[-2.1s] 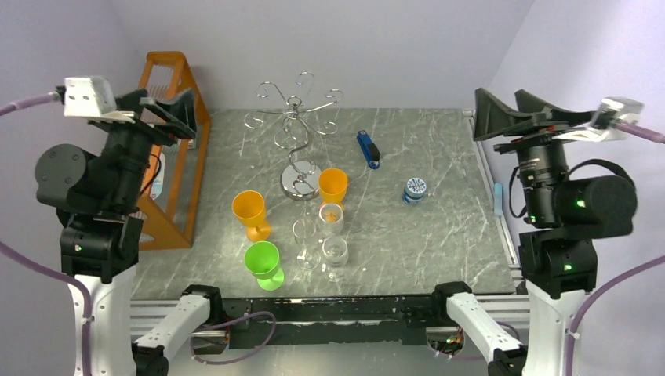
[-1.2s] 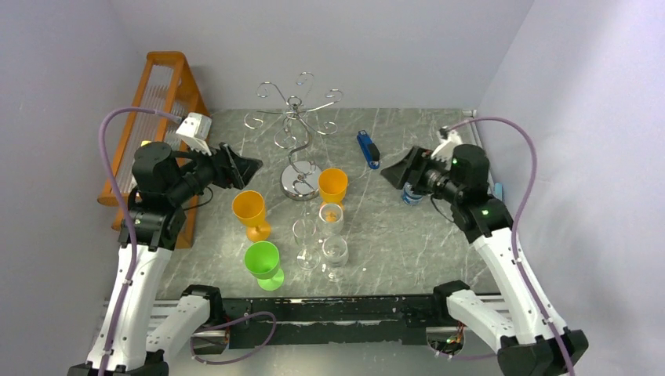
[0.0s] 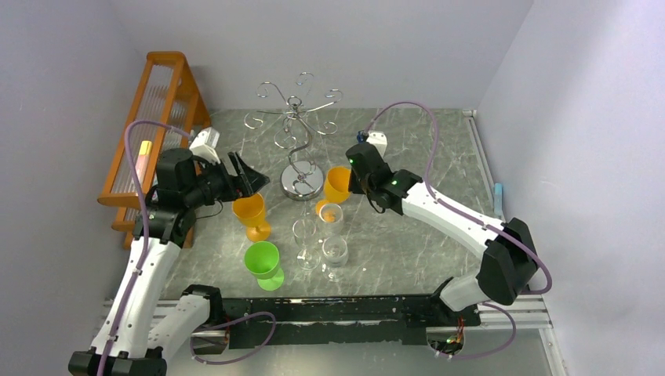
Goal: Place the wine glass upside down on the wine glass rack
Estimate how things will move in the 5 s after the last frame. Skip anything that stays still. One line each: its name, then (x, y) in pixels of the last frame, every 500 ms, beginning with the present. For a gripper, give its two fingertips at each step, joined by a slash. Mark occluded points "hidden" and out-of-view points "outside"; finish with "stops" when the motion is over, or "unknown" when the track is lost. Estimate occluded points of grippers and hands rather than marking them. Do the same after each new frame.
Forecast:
orange plastic wine glass: (335, 190) (368, 167) (396, 144) (412, 118) (411, 109) (406, 110) (400, 110) (386, 109) (383, 115) (386, 133) (387, 136)
robot's left gripper: (247, 183)/(268, 179) (242, 156)/(264, 154) (282, 121)/(297, 123) (345, 100)/(354, 91) (383, 102)/(388, 89) (390, 92)/(391, 85) (386, 88)/(386, 88) (381, 82)/(382, 83) (393, 104)/(394, 105) (398, 129)/(399, 131) (381, 125)/(394, 152)
robot's right gripper: (353, 179)/(353, 179) (396, 155)/(396, 155) (428, 147)/(428, 147) (446, 126)/(446, 126) (433, 117)/(433, 117) (431, 123)/(431, 123) (426, 131)/(431, 135) (438, 143)/(457, 152) (427, 117)/(446, 116) (389, 118)/(397, 120) (398, 125)/(398, 125)

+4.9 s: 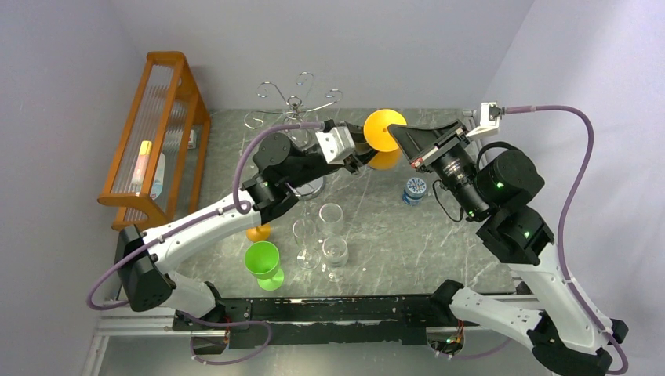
orange plastic wine glass: (383, 139) (400, 124) (373, 93) (343, 86) (329, 90) (331, 101) (340, 101) (343, 102) (333, 116) stops
robot's left gripper: (392, 131)/(395, 137) (346, 119)/(370, 152) (268, 131)/(302, 152) (254, 154)/(288, 171) (248, 161)/(281, 174) (239, 162)/(273, 172) (237, 162)/(272, 171) (237, 163)/(272, 171) (240, 163)/(275, 172) (251, 175)/(284, 185) (261, 201)/(282, 203)
robot's right gripper: (392, 126)/(392, 126) (403, 114)/(403, 114) (366, 80)/(366, 80) (334, 71)/(334, 71) (320, 75)/(320, 75) (319, 90)/(319, 90) (332, 84)/(332, 84) (335, 81)/(335, 81) (333, 77)/(343, 82) (362, 87)/(376, 92) (381, 137)/(396, 142)

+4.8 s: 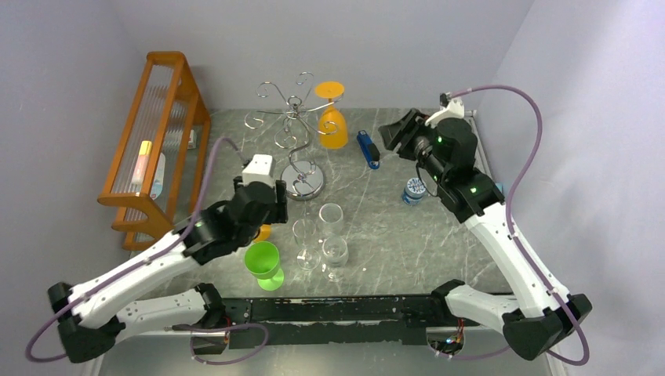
orange plastic wine glass: (251, 214) (251, 214) (252, 208) (243, 181) (252, 157) (305, 152) (359, 139) (378, 130) (387, 125) stops
robot's left gripper: (261, 197)/(285, 200) (252, 206)/(267, 205) (265, 201)/(265, 201) (256, 172)/(257, 172) (246, 153)/(247, 153) (296, 161)/(296, 162) (343, 135)/(343, 135) (373, 135)/(373, 135) (384, 138)/(384, 138) (384, 139)/(384, 140) (383, 144)/(386, 150)
robot's right gripper: (382, 128)/(397, 132) (374, 156)/(387, 160) (373, 160)/(385, 164) (371, 156)/(383, 161) (360, 156)/(371, 161) (383, 154)/(392, 157) (407, 159)/(409, 164) (406, 150)/(400, 155) (421, 129)/(409, 133) (416, 117)/(407, 120) (412, 116)/(412, 116)

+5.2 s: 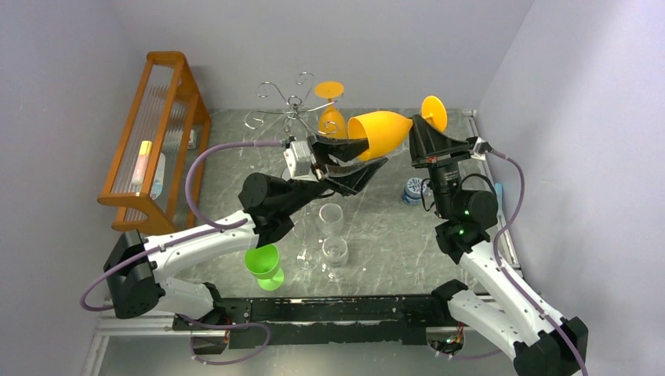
orange plastic wine glass: (392, 129) (401, 138) (408, 150) (407, 159) (399, 164) (398, 157) (392, 115) (345, 47) (298, 45) (289, 75) (291, 86)
robot's left gripper: (378, 141)/(387, 159) (348, 132)/(367, 157) (372, 131)/(390, 154) (391, 152)/(404, 168) (395, 156)/(400, 160) (398, 161)/(398, 161) (393, 111)/(393, 111) (345, 43)/(345, 43) (299, 37)/(299, 37) (292, 59)/(292, 59) (292, 70)/(292, 70)
robot's right gripper: (412, 116)/(412, 116) (439, 124)/(439, 124) (425, 136)/(425, 136) (401, 153)/(401, 153) (394, 160)/(394, 160) (391, 165)/(395, 159) (405, 178)/(424, 157) (415, 175)/(436, 155) stops

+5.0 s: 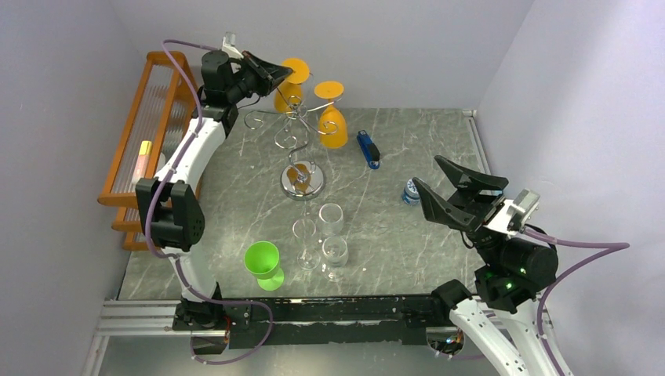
orange plastic wine glass: (291, 86) (293, 86) (299, 88) (305, 91) (309, 86) (307, 86) (303, 92) (298, 97) (309, 100) stops
robot's left gripper: (292, 70)/(292, 70) (294, 71)/(294, 71) (294, 72)/(294, 72) (305, 76)/(305, 76) (311, 71)/(311, 71) (308, 65)/(308, 65) (300, 69)/(301, 68) (291, 73)/(295, 68) (261, 70)/(274, 61) (215, 125)/(245, 121) (187, 149)/(221, 145)
robot's right gripper: (416, 176)/(436, 156) (411, 173)/(430, 154) (412, 172)/(431, 153) (412, 172)/(431, 154) (412, 173)/(432, 154) (411, 173)/(431, 154) (411, 173)/(431, 154) (411, 173)/(430, 154) (397, 175)/(414, 158) (366, 181)/(378, 168) (295, 227)/(306, 210)

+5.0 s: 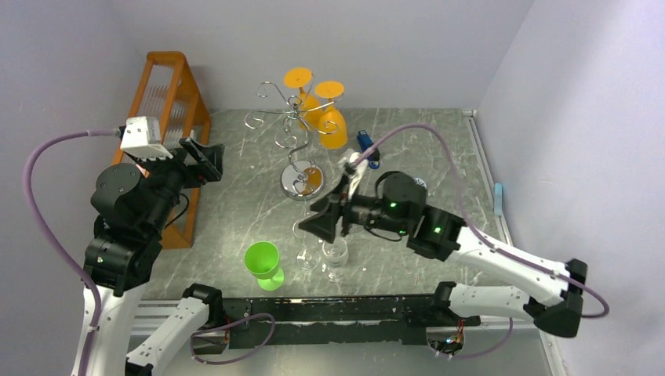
green plastic wine glass: (264, 265) (264, 265) (264, 265) (264, 244) (261, 197) (261, 164) (253, 156) (253, 149) (256, 145) (253, 147) (242, 148)
robot's left gripper: (188, 149)/(222, 145) (174, 146)/(209, 139) (157, 149)/(193, 138) (173, 144)/(209, 138) (181, 151)/(210, 145) (211, 158)/(221, 147) (233, 154)/(230, 140) (224, 137)/(221, 133) (229, 124)/(226, 121) (229, 117)/(229, 117) (224, 118)/(225, 118)
robot's right gripper: (299, 225)/(309, 208) (243, 276)/(258, 259) (247, 274)/(253, 267) (252, 255)/(252, 255) (257, 204)/(257, 204) (271, 174)/(271, 174) (267, 170)/(267, 170) (262, 175)/(262, 175) (268, 174)/(268, 174) (257, 181)/(258, 178) (269, 202)/(288, 176)

